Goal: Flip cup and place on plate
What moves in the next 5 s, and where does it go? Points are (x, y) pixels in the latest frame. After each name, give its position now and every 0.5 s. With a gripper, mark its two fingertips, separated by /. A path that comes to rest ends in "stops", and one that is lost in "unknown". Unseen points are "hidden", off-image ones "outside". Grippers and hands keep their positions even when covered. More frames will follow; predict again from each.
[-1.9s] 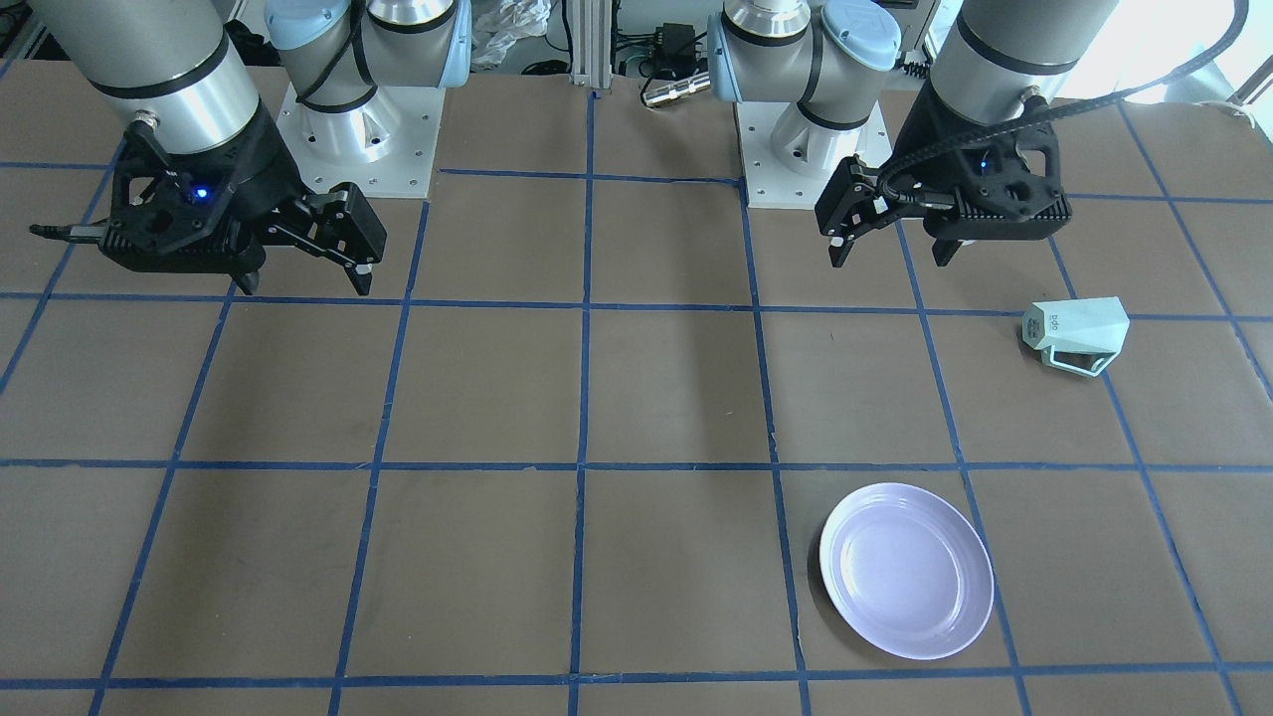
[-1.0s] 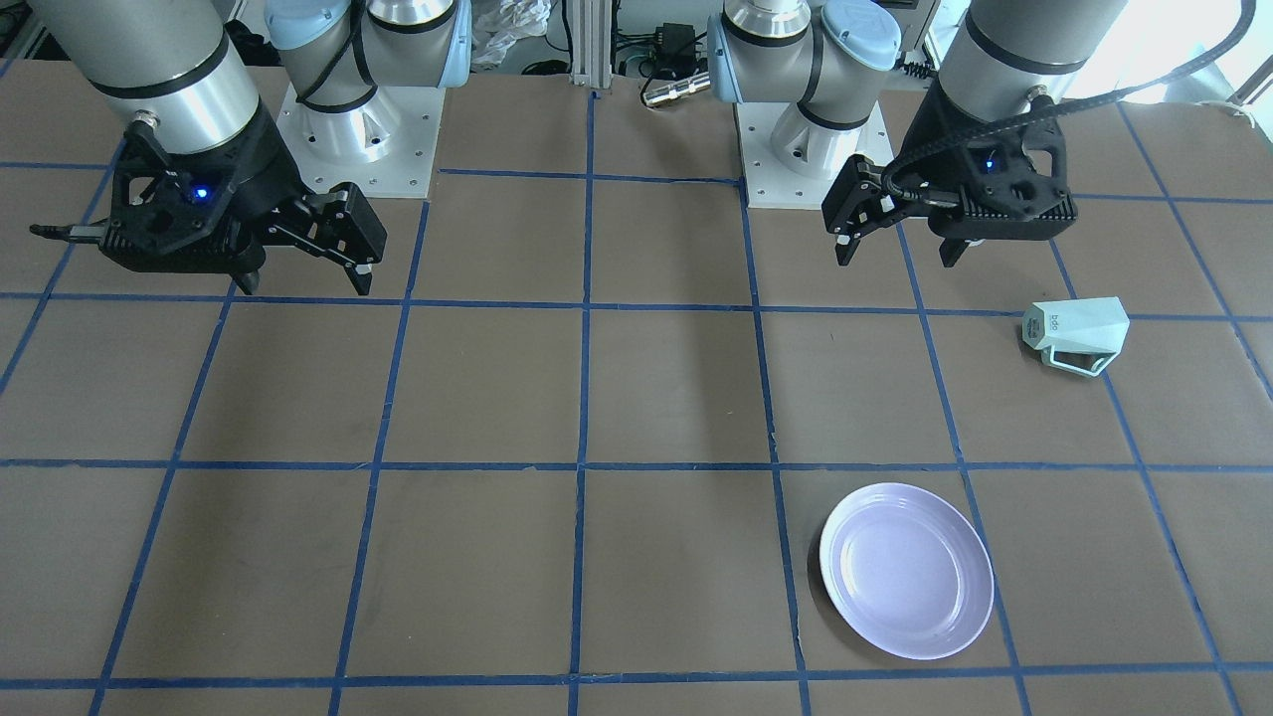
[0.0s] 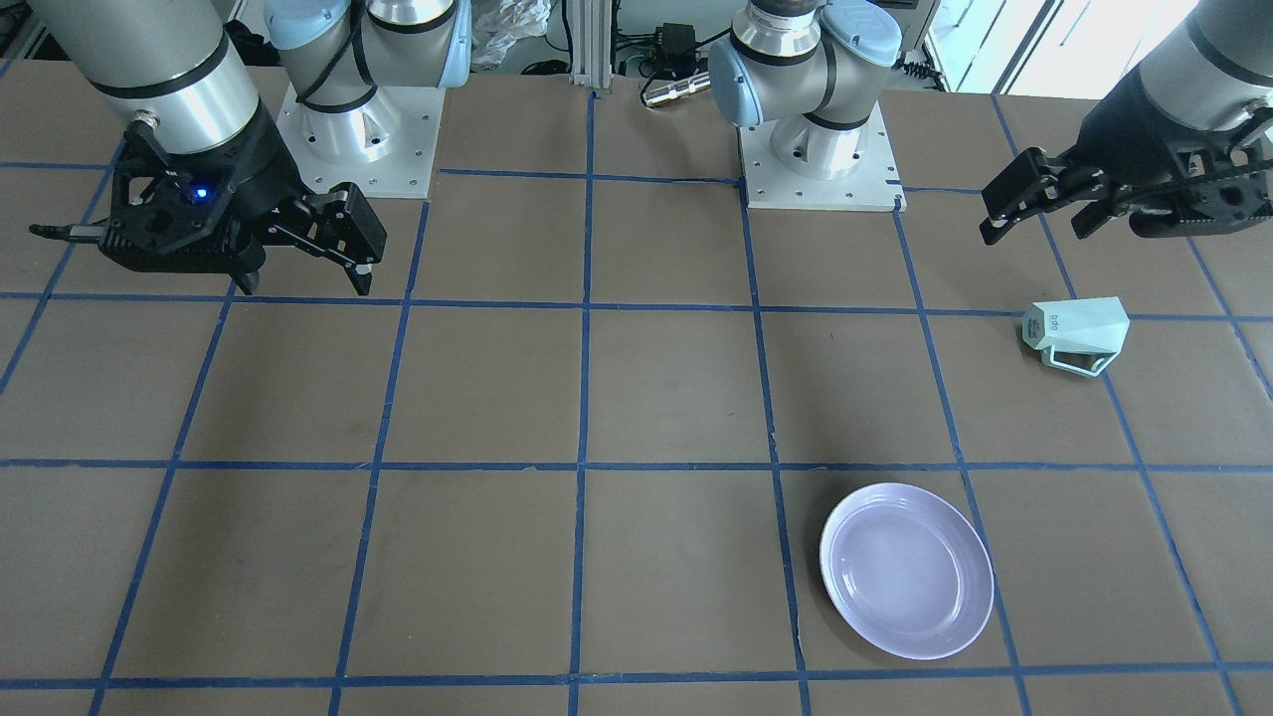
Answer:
mint green faceted cup: (1076, 330) (1076, 330) (1076, 330) (1076, 330) (1076, 330) (1076, 330) (1076, 330) (1076, 330) (1073, 330) (1090, 327) (1115, 324)
robot's left gripper: (1072, 233)/(988, 238) (1139, 230)/(1066, 233) (1168, 237)/(1108, 232) (1174, 261)/(1127, 248) (1166, 286)/(1134, 267) (1146, 301)/(1124, 279) (1122, 306)/(1109, 279) (1105, 314)/(1100, 283) (1093, 315)/(1092, 295) (1083, 307)/(1083, 303) (1101, 300)/(1101, 296)

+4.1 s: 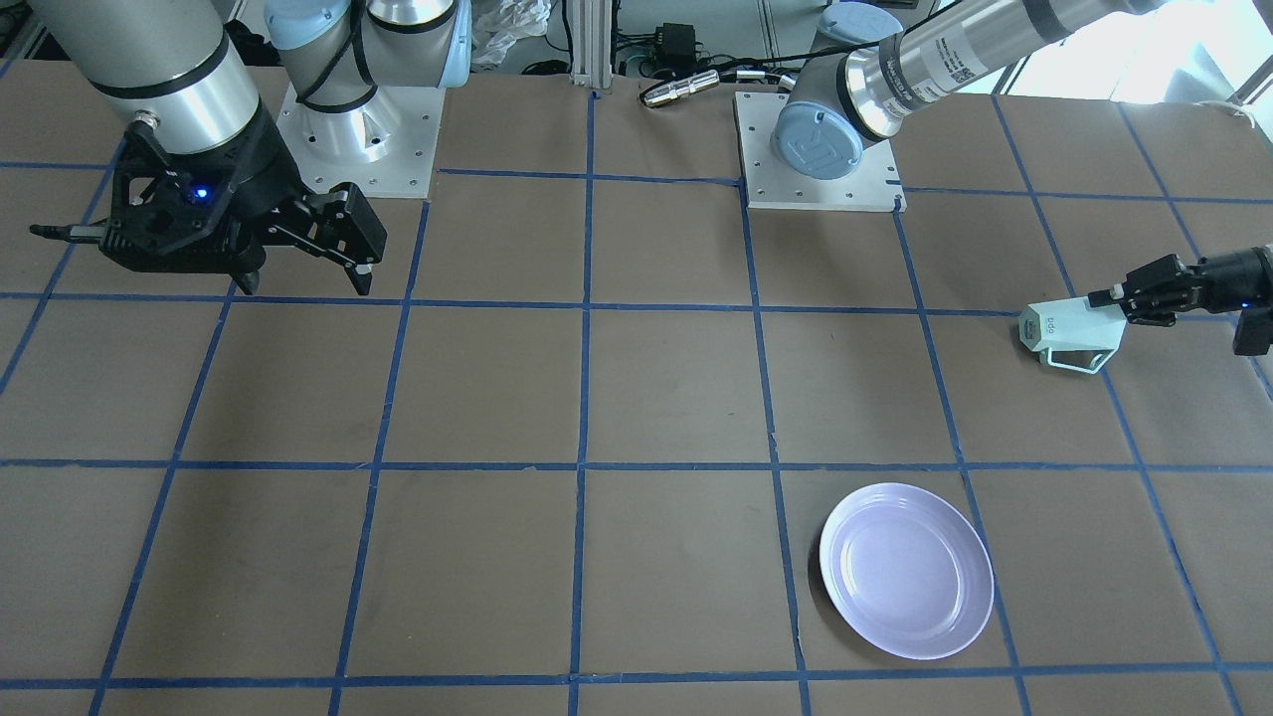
mint green faceted cup: (1072, 330) (1097, 327) (1121, 323) (1136, 324) (1119, 337) (1101, 352) (1041, 394) (988, 433) (947, 465) (927, 500) (922, 526)
robot's left gripper: (1087, 312)/(1087, 300) (1083, 307)/(1083, 303) (1114, 297)/(1114, 293) (1151, 289)/(1150, 285) (1140, 292)/(1137, 287) (1095, 314)/(1090, 310) (1029, 358)/(1021, 355) (956, 399)/(948, 397) (921, 430)/(913, 428) (902, 463)/(894, 461) (906, 487)/(898, 484)

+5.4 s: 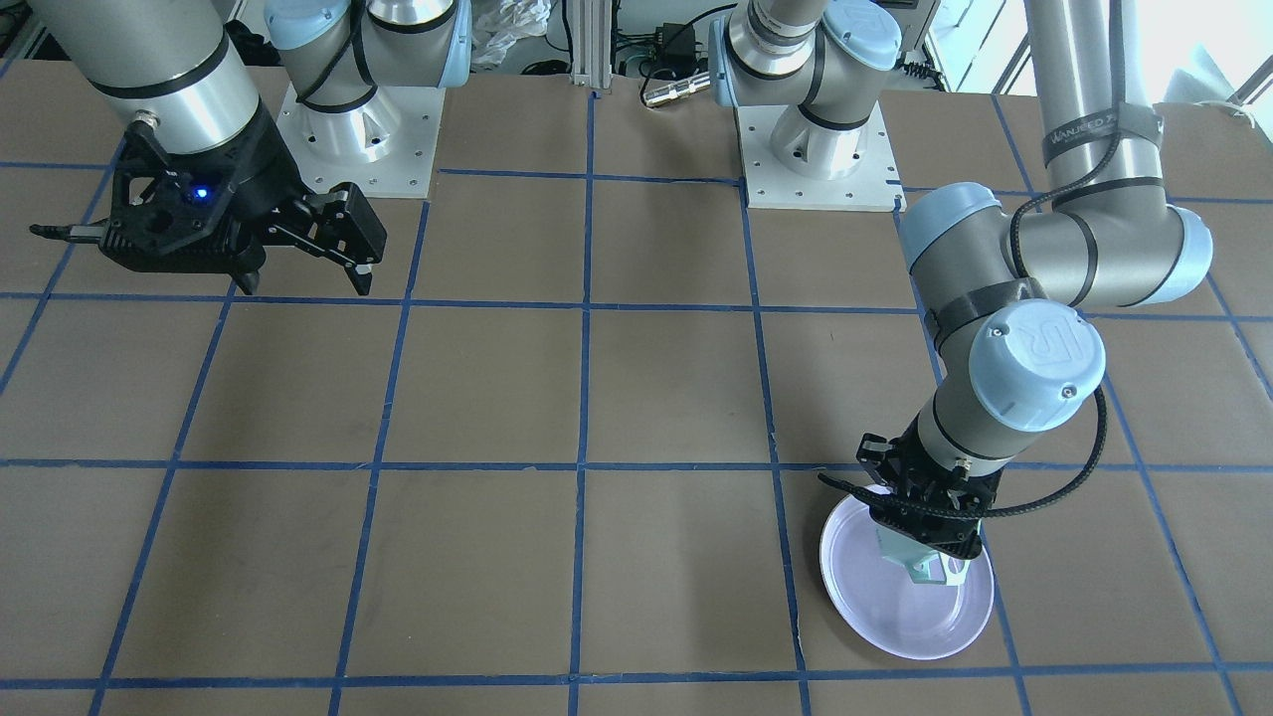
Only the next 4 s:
robot's left gripper: (901, 501)/(894, 498) (898, 518)/(888, 513) (927, 537)/(865, 511) (948, 505)/(865, 470) (953, 406)/(864, 376) (936, 307)/(844, 288) (921, 240)/(832, 234) (913, 234)/(827, 237) (934, 250)/(843, 255)

